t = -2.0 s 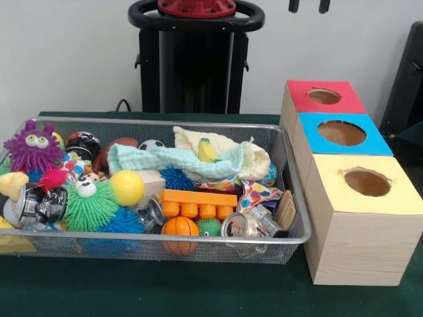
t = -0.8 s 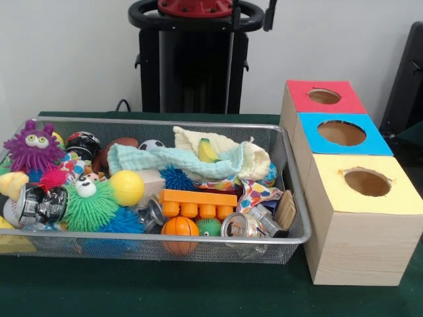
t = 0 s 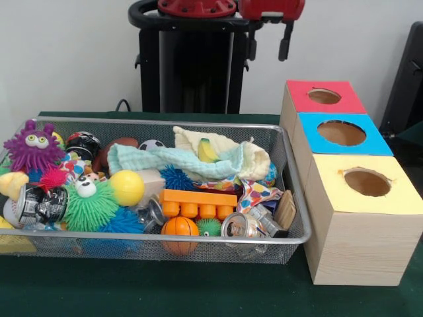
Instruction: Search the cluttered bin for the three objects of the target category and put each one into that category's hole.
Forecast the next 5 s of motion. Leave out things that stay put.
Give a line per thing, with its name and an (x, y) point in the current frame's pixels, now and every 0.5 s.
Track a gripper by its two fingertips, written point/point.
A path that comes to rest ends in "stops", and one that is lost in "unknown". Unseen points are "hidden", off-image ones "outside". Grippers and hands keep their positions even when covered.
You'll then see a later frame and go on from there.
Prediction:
gripper: (272, 59)/(250, 59) (257, 68)/(235, 68) (258, 69)/(236, 69) (252, 76)/(230, 76) (240, 84)/(218, 85) (231, 87)/(208, 88) (226, 92)/(203, 92) (223, 98)/(200, 100) (224, 106)/(201, 108) (218, 110)/(195, 113) (207, 109)/(183, 111)

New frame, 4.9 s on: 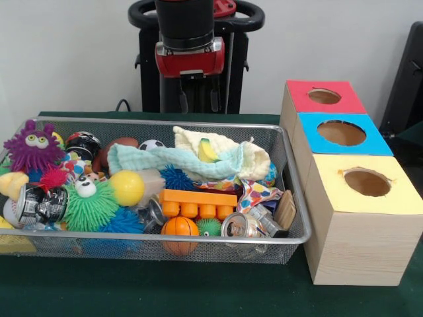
gripper: (209, 109)/(185, 111) (206, 112)/(181, 115) (213, 124)/(186, 127) (233, 152)/(205, 156) (231, 163)/(204, 167) (219, 168)/(193, 172) (211, 164)/(186, 167) (214, 155)/(191, 159) (214, 150)/(191, 153) (216, 151)/(194, 154) (217, 153)/(195, 156)

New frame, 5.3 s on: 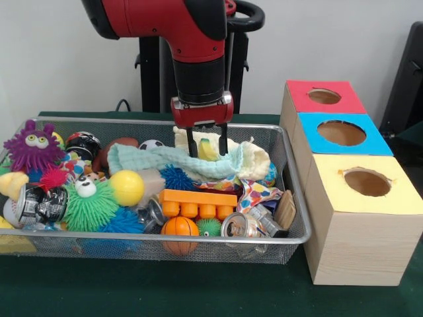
gripper: (217, 153)/(196, 157) (217, 156)/(195, 160) (214, 143)/(192, 146) (218, 124)/(194, 127) (217, 129)/(193, 131) (216, 131)/(191, 133) (215, 132)/(191, 134) (215, 132)/(191, 134) (216, 136)/(192, 139) (221, 137)/(198, 139) (229, 136)/(206, 139)

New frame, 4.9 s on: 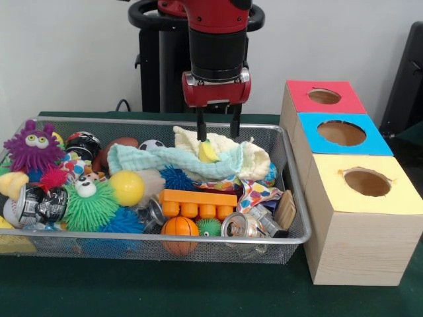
gripper: (226, 137)/(203, 139) (236, 137)/(213, 140) (238, 136)/(214, 138) (237, 136)/(212, 138) (234, 136)/(209, 138) (219, 141)/(193, 142) (208, 156)/(184, 158) (207, 160)/(183, 161) (204, 157)/(180, 157) (201, 153)/(177, 153) (188, 148)/(188, 148)

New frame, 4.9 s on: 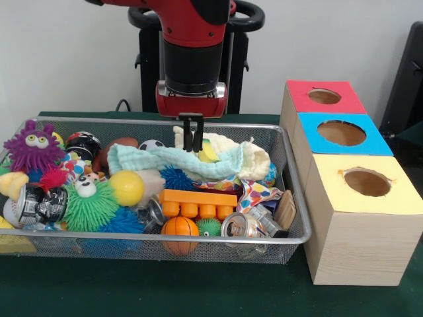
yellow toy banana: (208, 151) (208, 151) (208, 151) (208, 151) (208, 151) (208, 151) (208, 151) (208, 152) (208, 156) (208, 161) (208, 160)
gripper: (189, 149)/(189, 149) (184, 146)/(184, 146) (183, 145)/(183, 145) (186, 145)/(186, 145) (203, 138)/(196, 138) (217, 136)/(193, 136) (217, 138)/(193, 138) (214, 149)/(192, 149) (217, 171)/(196, 171) stops

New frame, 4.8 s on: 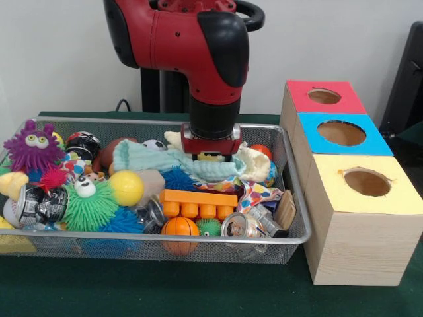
gripper: (217, 176)/(196, 176) (217, 167)/(195, 167) (227, 158)/(204, 158) (223, 159)/(200, 158) (207, 161)/(183, 160) (208, 167)/(185, 166) (212, 169)/(189, 168) (200, 168)/(193, 167) (193, 167)/(193, 167) stops

